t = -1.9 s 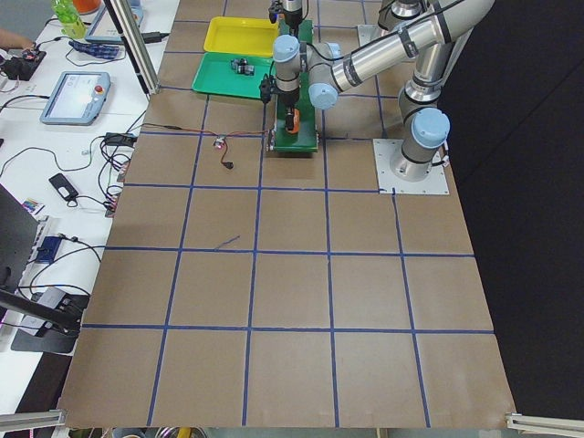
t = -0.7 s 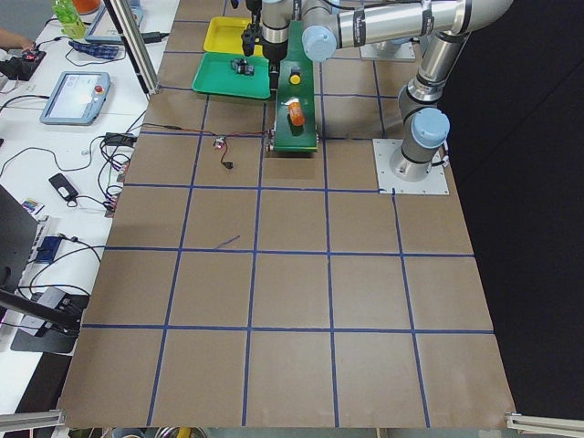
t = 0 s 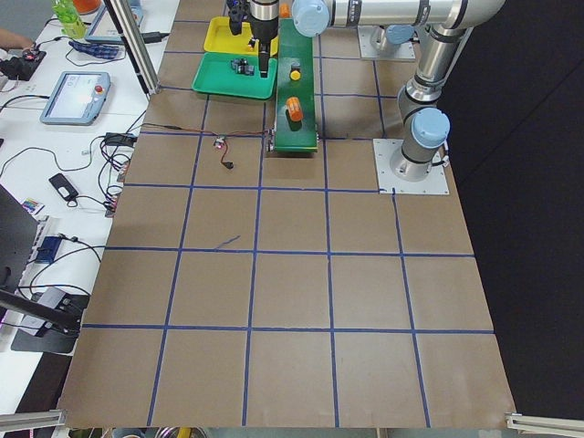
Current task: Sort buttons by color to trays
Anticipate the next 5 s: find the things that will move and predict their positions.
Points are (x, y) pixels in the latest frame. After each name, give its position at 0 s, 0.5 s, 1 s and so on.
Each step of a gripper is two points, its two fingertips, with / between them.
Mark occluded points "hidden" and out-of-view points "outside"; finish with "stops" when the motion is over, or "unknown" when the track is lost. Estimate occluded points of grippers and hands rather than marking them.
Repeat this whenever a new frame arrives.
orange cylinder: (294, 109) (295, 105) (295, 102) (295, 99) (295, 96) (295, 93) (295, 89) (295, 86) (295, 84) (295, 81) (295, 78)
yellow push button: (295, 71) (295, 69) (295, 66) (295, 63) (295, 60) (295, 57) (295, 55) (295, 53) hidden hidden hidden
robot's right gripper: (256, 40)/(257, 27) (279, 28)/(276, 15) (288, 27)/(283, 14) (296, 29)/(285, 19) (300, 31)/(283, 25) (303, 38)/(285, 33) (304, 45)/(286, 40) (303, 50)/(286, 46) (297, 48)/(289, 46) (277, 32)/(269, 28) (268, 28)/(261, 24)

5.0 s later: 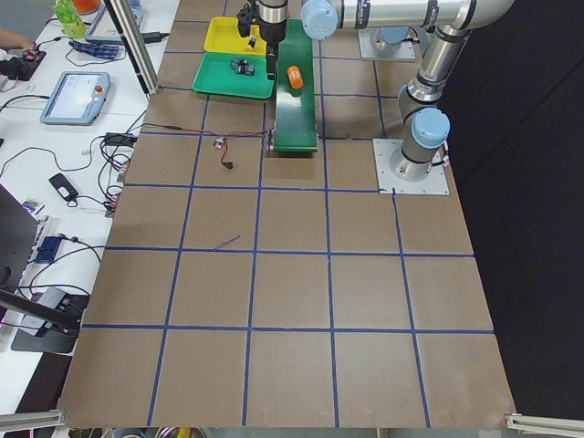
orange cylinder: (295, 78) (295, 74) (295, 71) (295, 68) (295, 66) (295, 63) (295, 60) (295, 57) (295, 54) (295, 51) (295, 49)
robot's right gripper: (268, 28)/(261, 24) (271, 28)/(256, 20) (272, 11)/(261, 1) outside outside outside stops

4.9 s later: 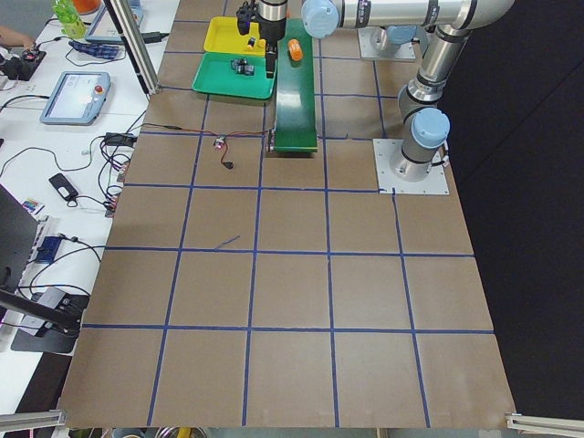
orange cylinder: (295, 49) (295, 47) (295, 44) (295, 42) (295, 39) (295, 37) (295, 34) (295, 32) (295, 30) stops

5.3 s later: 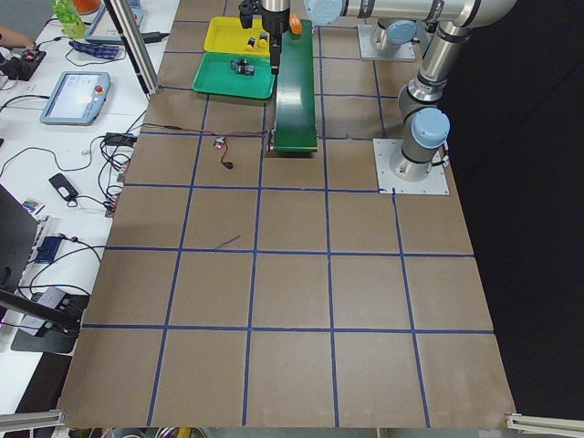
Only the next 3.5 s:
orange cylinder: (295, 24) (295, 21) (295, 19) (295, 17) (296, 14) (297, 13) (299, 12) (303, 12)

